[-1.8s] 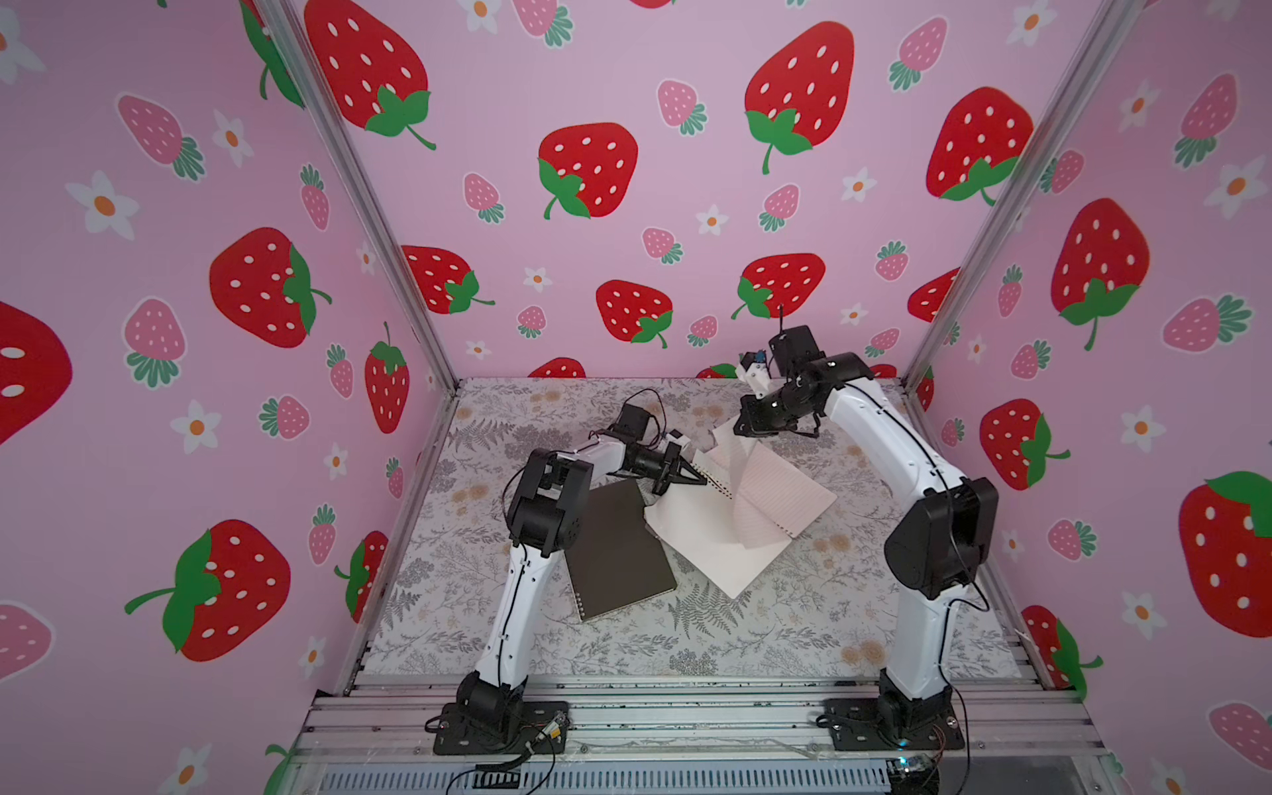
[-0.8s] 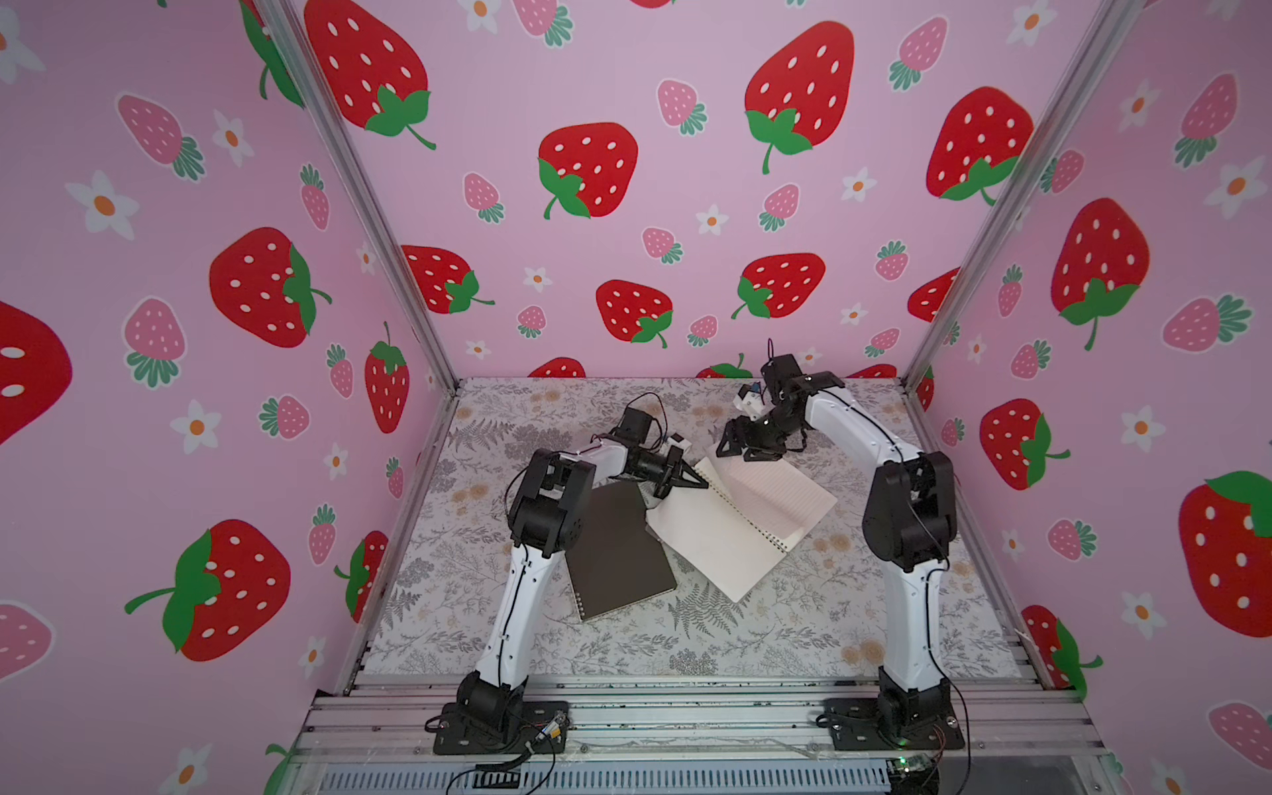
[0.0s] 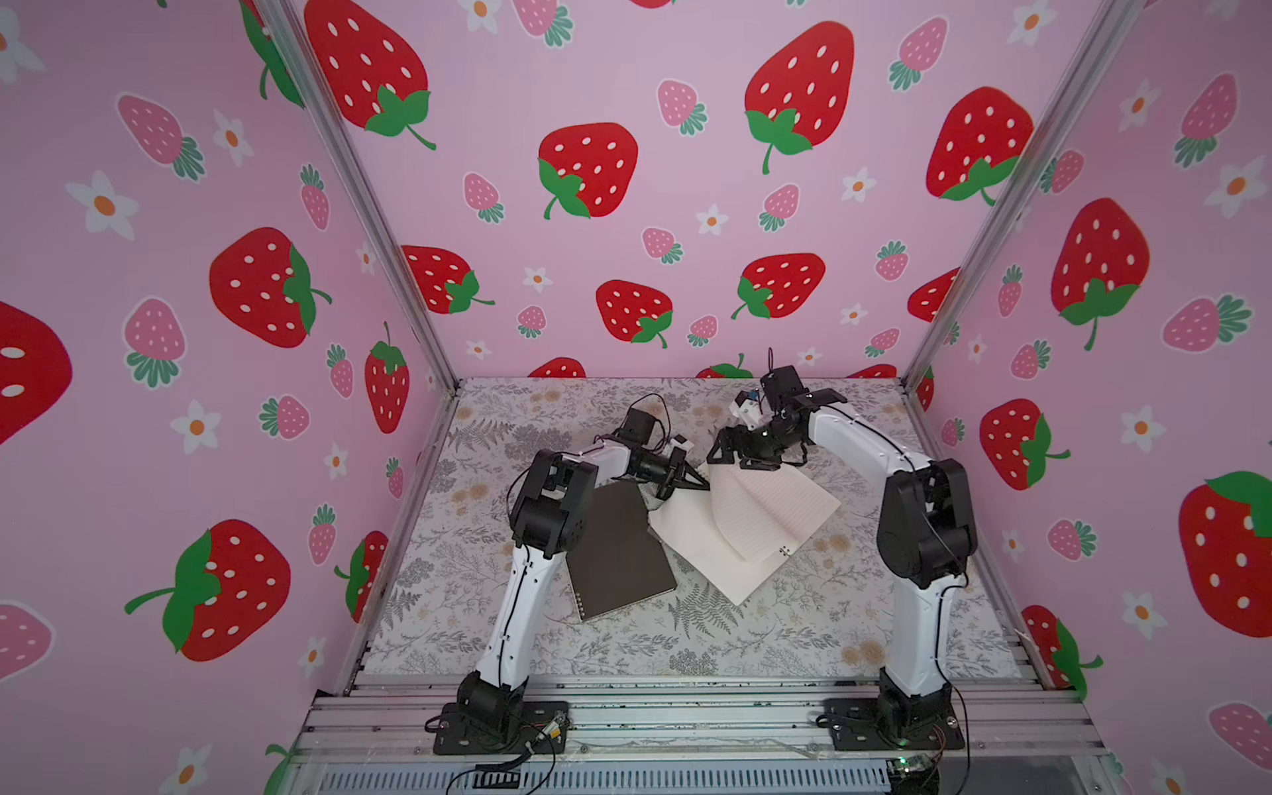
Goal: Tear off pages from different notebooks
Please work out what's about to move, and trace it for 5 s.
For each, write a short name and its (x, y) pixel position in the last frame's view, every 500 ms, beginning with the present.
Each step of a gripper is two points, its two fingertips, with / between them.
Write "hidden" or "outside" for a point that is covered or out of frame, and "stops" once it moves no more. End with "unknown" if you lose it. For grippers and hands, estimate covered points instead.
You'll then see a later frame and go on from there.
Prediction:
robot's right gripper: (707, 459)/(737, 466) (703, 449)/(734, 451) (706, 482)/(739, 485) (713, 518)/(754, 498) (772, 538)/(824, 526) (801, 574)/(857, 569) (789, 548)/(841, 551) (776, 527)/(821, 537) (809, 495)/(851, 517) (803, 486)/(839, 508) (772, 499)/(811, 510)

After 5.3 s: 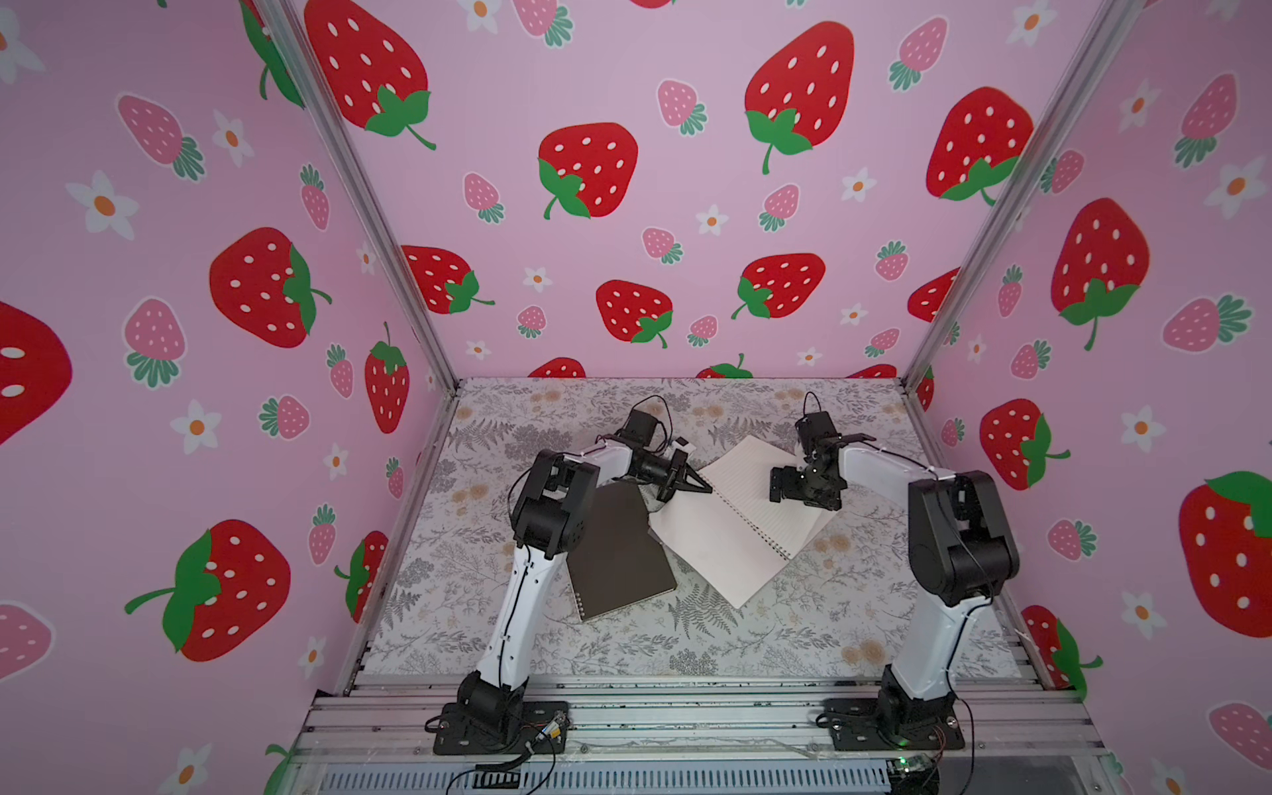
pale pink notebook page: (771, 495) (771, 493) (768, 500) (767, 504) (767, 503) (750, 509) stops
robot's right gripper: (772, 498)/(813, 505) (765, 477)/(799, 484) (782, 489)/(790, 491) (779, 497)/(797, 497) (788, 487)/(789, 487) (740, 534)/(741, 534) (732, 571)/(766, 555) (731, 561)/(766, 550) (741, 542)/(743, 542) (754, 528)/(754, 528) (770, 485)/(801, 479)

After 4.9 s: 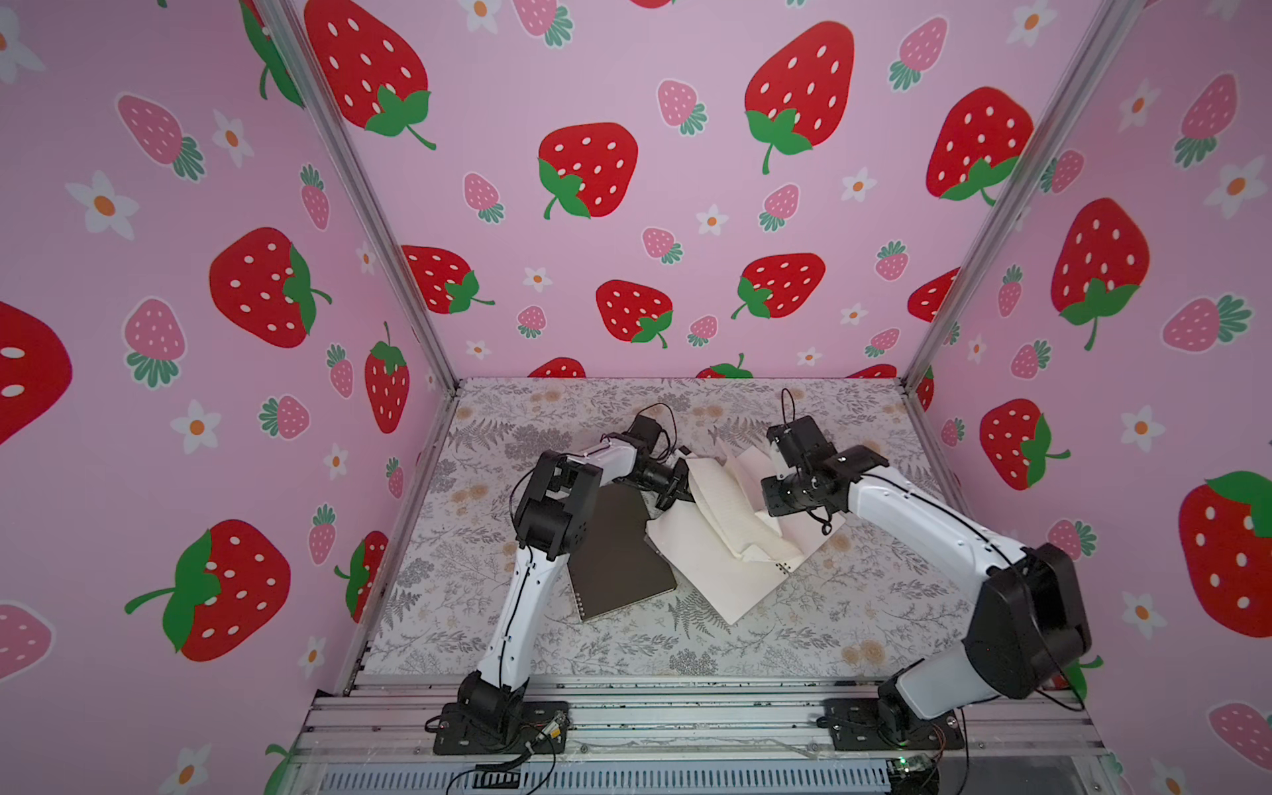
pale pink notebook page: (745, 513) (742, 514) (743, 516) (746, 518) (754, 515) (763, 510) stops
robot's right gripper: (775, 502)/(787, 499) (726, 475)/(751, 466) (689, 521)/(707, 508) (691, 537)/(708, 524) (712, 536)/(738, 517) (737, 532)/(765, 508) (753, 482)/(777, 475) (732, 485)/(754, 482) (732, 501)/(756, 497) (755, 541)/(786, 539) (780, 547)/(810, 546)

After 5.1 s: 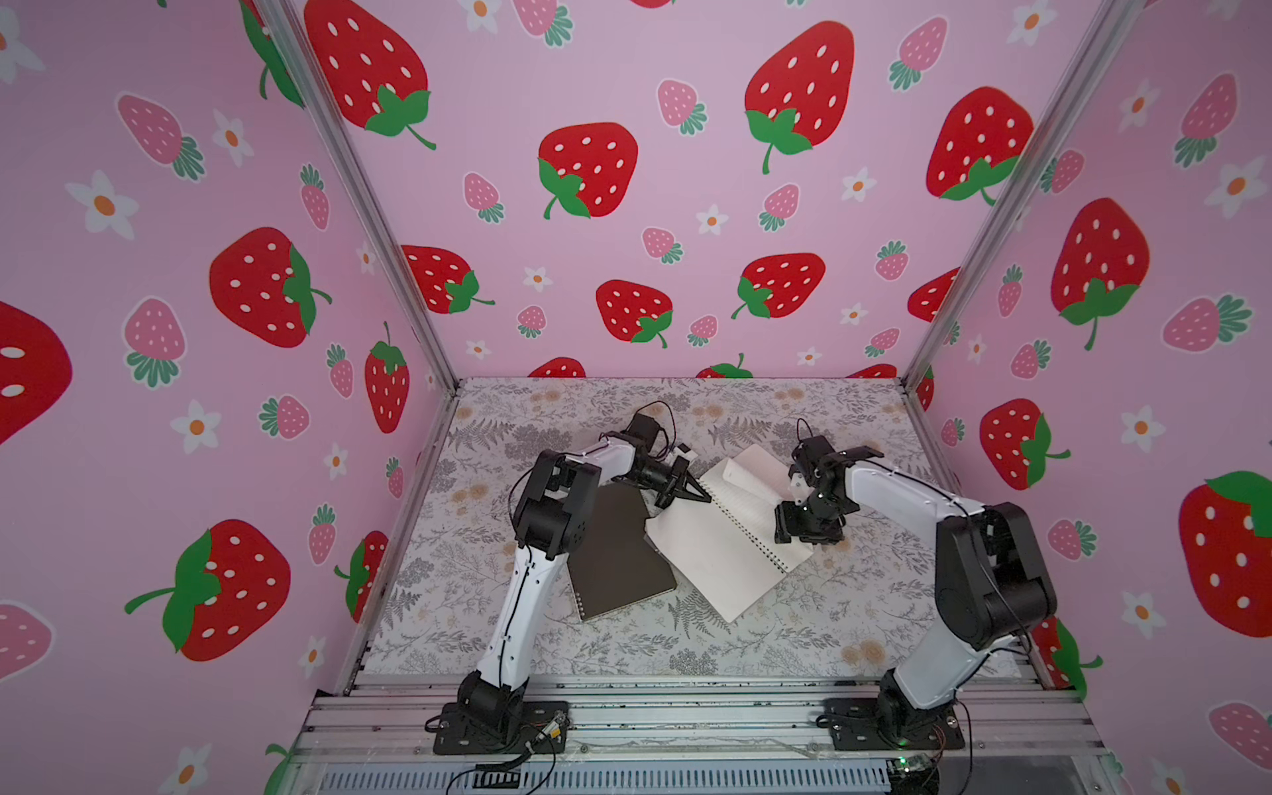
pale pink notebook page: (765, 509) (763, 509) (753, 491) (751, 489) (769, 482) (760, 469) (753, 458) (742, 452) (730, 439) (731, 454) (746, 474)
robot's right gripper: (789, 549)/(819, 549) (799, 542)/(800, 542) (767, 504)/(767, 504) (760, 504)/(760, 505) (781, 501)/(782, 502) (763, 479)/(763, 480) (756, 466)/(756, 466) (750, 452)/(750, 453) (742, 425)/(742, 426) (733, 432)/(742, 453) (752, 458)/(780, 484)

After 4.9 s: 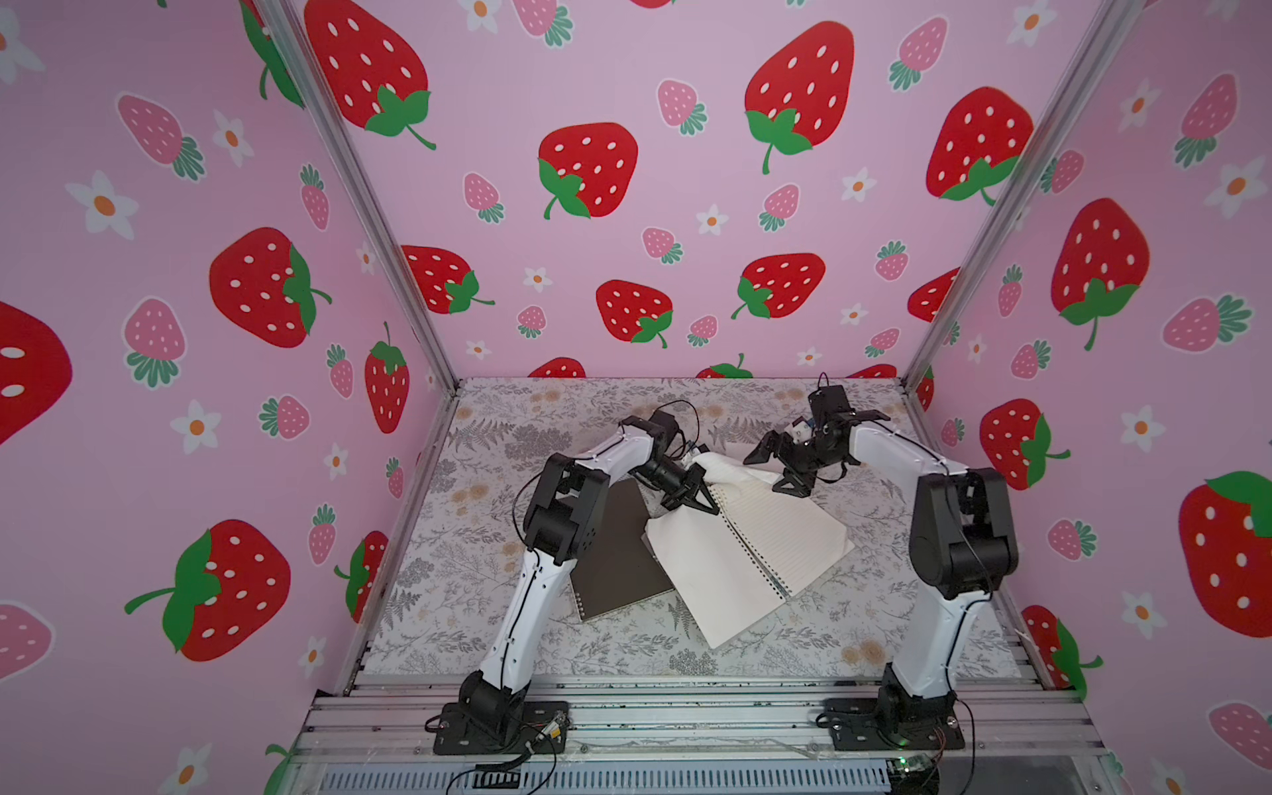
pale pink notebook page: (741, 475) (777, 467) (753, 471) (756, 482) (758, 493) (752, 485) (741, 467) (741, 465) (745, 447) (747, 436) (768, 419)
robot's right gripper: (745, 461)/(770, 487) (772, 425)/(804, 447) (748, 438)/(775, 462) (746, 479)/(779, 503) (746, 512)/(776, 532) (733, 508)/(756, 524) (722, 509)/(739, 520) (731, 520)/(731, 520) (726, 495)/(726, 496) (718, 474)/(719, 475) (737, 462)/(738, 462)

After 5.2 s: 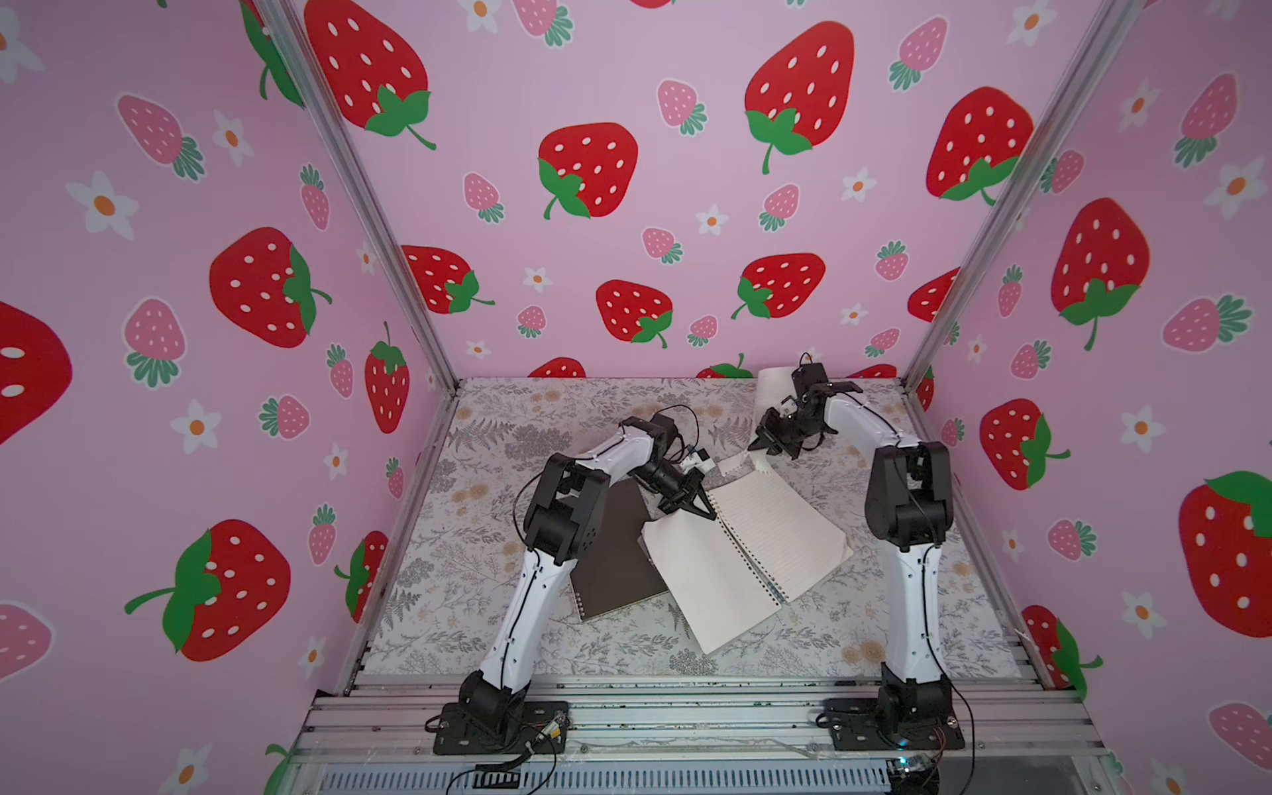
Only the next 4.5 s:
open cream spiral notebook: (745, 556) (740, 550) (737, 547) (740, 548) (743, 551) (743, 553) (743, 553) (743, 555) (742, 561) (716, 553)
pale pink notebook page: (775, 413) (806, 432) (827, 464) (838, 478) (841, 480) (838, 484) (847, 496) (852, 500) (856, 504) (860, 514)
robot's right gripper: (748, 450)/(748, 450) (781, 452)/(787, 459) (813, 482)/(833, 512) (854, 493)/(868, 509) (816, 493)/(817, 493) (822, 509)/(822, 510) (870, 485)/(871, 486) (876, 544)/(877, 546) (900, 564)/(900, 565) (821, 490)/(822, 492)

